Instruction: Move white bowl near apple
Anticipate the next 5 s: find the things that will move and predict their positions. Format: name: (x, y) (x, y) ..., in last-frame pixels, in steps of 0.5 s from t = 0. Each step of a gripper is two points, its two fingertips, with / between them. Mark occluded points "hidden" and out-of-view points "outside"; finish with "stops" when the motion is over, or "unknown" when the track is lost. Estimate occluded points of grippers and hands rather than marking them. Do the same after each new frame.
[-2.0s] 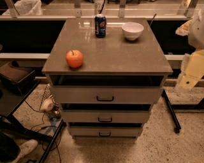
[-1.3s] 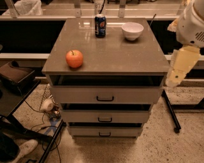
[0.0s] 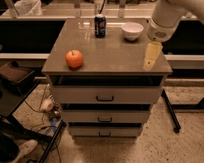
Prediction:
robot gripper with yellow fingers: (147, 69)/(149, 25) (144, 57)/(146, 20) (143, 52)/(145, 18) (141, 51)/(143, 19) (138, 49)/(140, 19) (136, 50)/(138, 21) (134, 52)/(135, 24) (131, 52)/(134, 26) (132, 45)/(133, 34) (132, 43)/(133, 37) (132, 43)/(132, 38)

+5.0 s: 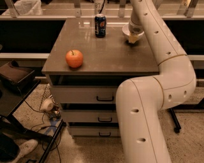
white bowl: (133, 32) (134, 31) (137, 27) (141, 23) (147, 18) (144, 24) (132, 40) (122, 51) (116, 51) (112, 50) (107, 49)
robot gripper with yellow fingers: (132, 43)/(132, 38) (132, 40)/(133, 35) (136, 36)/(136, 31) (141, 32)/(142, 26) (146, 28)/(148, 22) (146, 36)/(148, 25) (136, 54)/(137, 42) (127, 64)/(127, 54) (121, 65)/(120, 55) (117, 63)/(116, 53) (113, 63)/(111, 53)

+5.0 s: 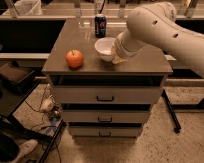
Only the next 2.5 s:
white bowl: (107, 49) (102, 50) (98, 52) (97, 55) stops
robot gripper with yellow fingers: (113, 63)/(111, 53) (108, 63)/(106, 53) (105, 65)/(103, 55) (104, 67)/(102, 58) (104, 67)/(102, 58) (113, 78)/(96, 47)

